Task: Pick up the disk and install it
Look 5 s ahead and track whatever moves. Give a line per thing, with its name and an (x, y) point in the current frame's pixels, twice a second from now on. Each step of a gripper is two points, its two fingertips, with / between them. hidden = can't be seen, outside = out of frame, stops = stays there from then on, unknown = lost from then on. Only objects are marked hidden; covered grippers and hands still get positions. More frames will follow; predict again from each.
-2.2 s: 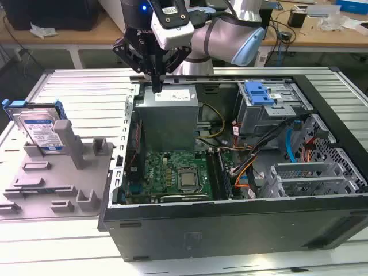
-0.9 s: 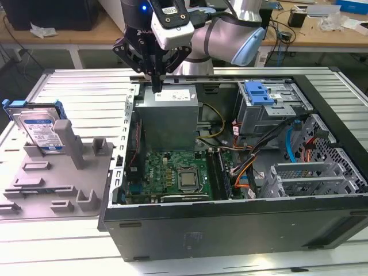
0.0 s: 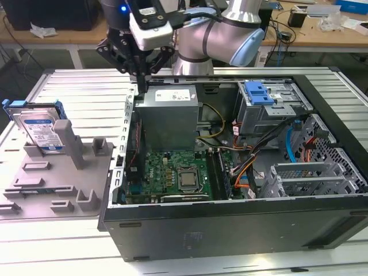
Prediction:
gripper: (142, 91)/(142, 91) (124, 90)/(124, 90) (109, 88)/(109, 88) (98, 88)/(97, 88) (87, 87)/(87, 87) (77, 87)/(77, 87) (68, 88)/(67, 88) (57, 88)/(56, 88) (46, 87)/(45, 87) (36, 86)/(36, 86) (27, 85)/(27, 85)

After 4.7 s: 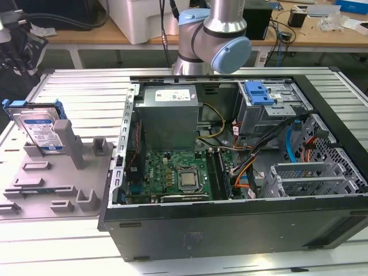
gripper: (31, 85)/(31, 85) (27, 85)/(27, 85) (27, 85)/(27, 85) (27, 85)/(27, 85) (27, 85)/(27, 85) (27, 85)/(27, 85) (27, 85)/(27, 85) (26, 85)/(26, 85) (23, 86)/(23, 86) stops

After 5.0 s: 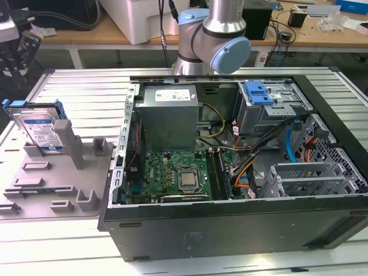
gripper: (21, 86)/(21, 86) (23, 86)/(19, 87) (28, 85)/(13, 88) (31, 84)/(8, 88) (31, 84)/(8, 89) (30, 84)/(8, 91) (30, 85)/(9, 92) (30, 85)/(10, 94) (29, 85)/(10, 95) stops

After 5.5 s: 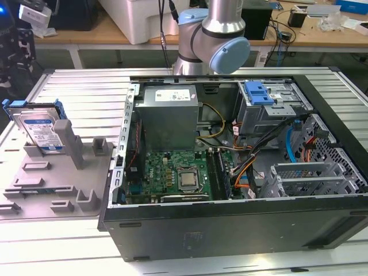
gripper: (28, 86)/(14, 97) (28, 86)/(14, 97) (26, 87)/(14, 97) (25, 87)/(16, 98) (25, 88)/(18, 99) (23, 89)/(17, 99) (18, 89)/(11, 100) (16, 90)/(10, 101) stops

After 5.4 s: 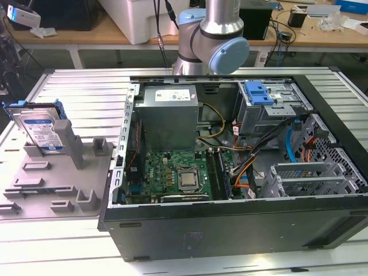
gripper: (16, 93)/(10, 105) (17, 94)/(10, 106) (18, 95)/(10, 106) (19, 96)/(11, 107) (20, 97)/(11, 108) (20, 98)/(11, 109) (20, 99)/(12, 110) (21, 100)/(13, 111) (21, 101)/(14, 112) (22, 103)/(14, 114) (22, 104)/(15, 116)

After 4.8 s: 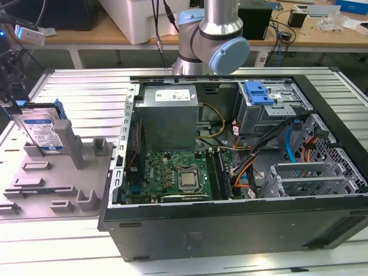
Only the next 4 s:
gripper: (22, 104)/(14, 115) (22, 105)/(15, 117) (23, 106)/(16, 118) (24, 107)/(17, 119) (25, 109)/(18, 120) (26, 110)/(19, 122) stops

